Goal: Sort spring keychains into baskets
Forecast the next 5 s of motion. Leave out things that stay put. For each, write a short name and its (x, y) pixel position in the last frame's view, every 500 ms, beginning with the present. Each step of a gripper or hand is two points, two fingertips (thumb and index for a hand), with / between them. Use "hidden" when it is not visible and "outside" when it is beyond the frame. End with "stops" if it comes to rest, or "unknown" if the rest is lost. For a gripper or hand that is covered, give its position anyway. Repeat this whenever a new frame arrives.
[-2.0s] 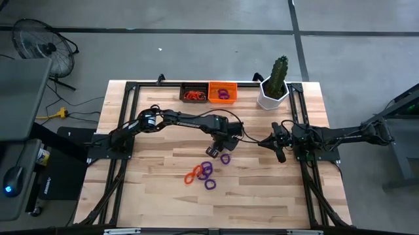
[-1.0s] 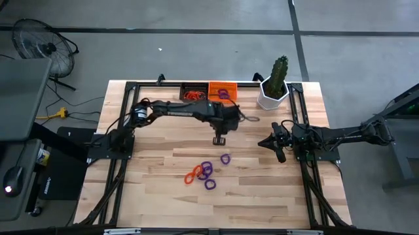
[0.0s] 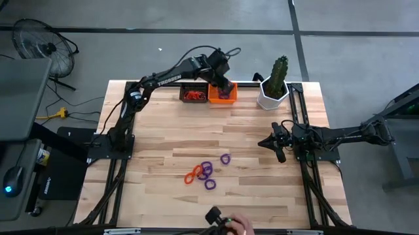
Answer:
left gripper: (221, 92)/(223, 90) (223, 95)/(225, 93) (222, 96)/(226, 92) (220, 102)/(226, 96) (218, 128)/(225, 124) (217, 151)/(226, 148) (219, 158)/(228, 155) (221, 159)/(229, 155) stops

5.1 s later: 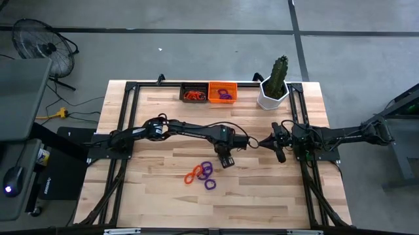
purple spring keychain: (225, 159) (224, 151) (223, 143) (223, 124) (223, 98) (223, 93) (223, 93) (223, 93) hidden hidden (223, 93)
left gripper: (224, 157)/(227, 156) (223, 149)/(225, 148) (221, 142)/(224, 140) (220, 123)/(223, 121) (219, 97)/(221, 95) (219, 92)/(222, 89) (218, 93)/(223, 89) (217, 94)/(223, 89) (214, 105)/(220, 101) (209, 132)/(217, 128) (205, 152)/(213, 150)
human hand: outside outside outside outside (229, 228)/(227, 222) (227, 222)/(225, 216) (224, 215)/(222, 209) (224, 218)/(222, 212) (226, 228)/(225, 223) outside outside

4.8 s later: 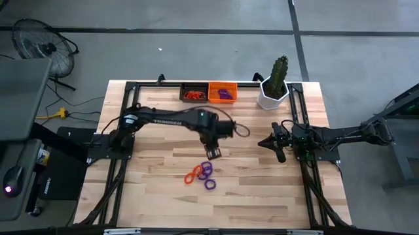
orange spring keychain: (198, 170) (198, 170) (198, 170) (198, 170) (198, 170) (198, 170) (198, 171) (198, 172) (199, 170) (203, 143) (200, 107)
left gripper: (207, 149)/(215, 147) (203, 157)/(210, 154) (198, 164)/(206, 161) (196, 168)/(203, 166) (195, 170)/(202, 167) (194, 171)/(202, 168) (195, 171)/(200, 169) (196, 170)/(199, 169) (197, 168)/(200, 167) (200, 142)/(202, 140) (197, 107)/(199, 105)

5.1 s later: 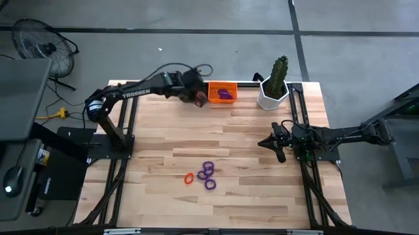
left gripper: (196, 99)/(198, 97) (193, 96)/(195, 94) (191, 94)/(194, 91) (191, 95)/(197, 90) (193, 101)/(200, 96) (196, 121)/(203, 117) (192, 149)/(199, 146) (187, 169)/(193, 165) (185, 177)/(192, 172) stops

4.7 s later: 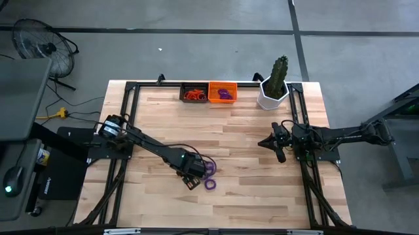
orange spring keychain: (189, 178) (189, 178) (190, 179) (190, 177) (194, 161) (196, 131) (193, 104) (191, 95) (191, 94) (191, 94) hidden
left gripper: (186, 179)/(192, 174) (187, 178)/(191, 175) (188, 178)/(191, 176) (189, 176)/(191, 174) (192, 160)/(194, 158) (193, 130)/(195, 128) (190, 103)/(192, 101) (189, 94)/(191, 91) (189, 94)/(193, 91) (189, 97)/(194, 92) (191, 110)/(197, 104)
human hand: outside outside outside outside outside outside (168, 234)/(164, 231) (175, 223)/(172, 219) (182, 215)/(180, 210) (185, 215)/(183, 210) outside

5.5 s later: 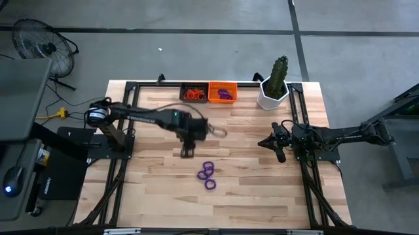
left gripper: (185, 146)/(192, 146) (188, 160)/(194, 166) (196, 163)/(201, 169) (201, 164)/(206, 170) (202, 164)/(207, 169) (203, 164)/(207, 168) (204, 163)/(206, 165) (203, 151)/(205, 153) (205, 130)/(209, 130) (211, 117)/(214, 116) (217, 104)/(219, 102)

